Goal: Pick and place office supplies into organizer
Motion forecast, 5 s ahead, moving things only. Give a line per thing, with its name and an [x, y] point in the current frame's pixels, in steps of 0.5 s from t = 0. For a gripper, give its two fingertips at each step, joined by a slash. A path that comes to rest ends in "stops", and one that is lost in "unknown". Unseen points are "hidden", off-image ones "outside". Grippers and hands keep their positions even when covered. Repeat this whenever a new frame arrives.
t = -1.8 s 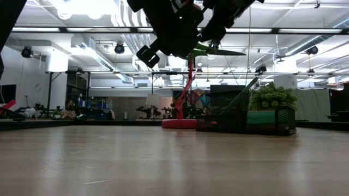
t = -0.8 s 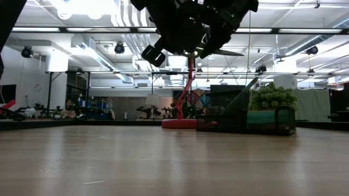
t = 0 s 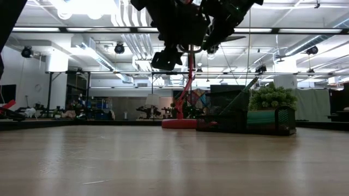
green-handled scissors: [209, 40] [209, 38] [208, 34] [210, 20] [209, 17] [209, 16] [209, 17] [205, 29] [205, 39] [211, 40] [211, 39]
robot's left gripper: [187, 51]/[182, 65] [178, 48]/[173, 65] [160, 34]/[160, 48] [164, 16]/[165, 8] [174, 20]/[177, 14] [183, 19]/[186, 14] [185, 17]/[185, 17] [183, 22]/[184, 22] [181, 34]/[181, 33] [190, 35]/[190, 35] [190, 35]/[190, 35]
robot's right gripper: [204, 47]/[203, 47] [201, 44]/[201, 45] [205, 43]/[204, 43] [206, 29]/[206, 29] [205, 25]/[205, 26] [205, 23]/[204, 23] [204, 23]/[204, 23] [205, 23]/[203, 26] [203, 22]/[201, 26] [197, 24]/[196, 27] [196, 24]/[196, 25]

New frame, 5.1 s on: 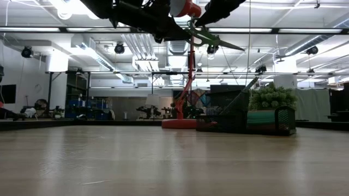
green-handled scissors: [211, 39] [215, 34] [218, 29] [217, 38] [214, 55] [212, 66] [213, 72] [217, 86] [217, 93] stops
robot's left gripper: [190, 35]/[191, 34] [178, 42]/[180, 39] [151, 33]/[153, 28] [136, 26]/[137, 20] [141, 39]/[142, 33] [143, 42]/[144, 37] [143, 42]/[144, 37] [143, 42]/[144, 38] stops
robot's right gripper: [196, 24]/[196, 24] [196, 19]/[196, 20] [212, 13]/[213, 14] [219, 16]/[219, 17] [212, 37]/[213, 37] [211, 45]/[211, 45] [211, 51]/[211, 51] [213, 64]/[214, 65] [213, 54]/[217, 58] [234, 37]/[234, 42] [268, 39]/[267, 40]

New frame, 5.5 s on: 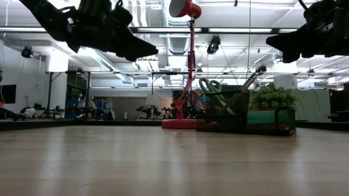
robot's left gripper: [158, 48]/[156, 45] [123, 57]/[123, 57] [108, 48]/[108, 48] [95, 51]/[95, 51] [85, 50]/[85, 50] [85, 48]/[85, 48] [84, 49]/[84, 49] [85, 51]/[85, 51] [86, 48]/[86, 48] stops
robot's right gripper: [266, 41]/[266, 41] [266, 41]/[266, 41] [266, 48]/[266, 48] [266, 47]/[266, 47] [266, 50]/[266, 50] [266, 41]/[266, 41] [269, 49]/[269, 49] [273, 46]/[273, 46] stops

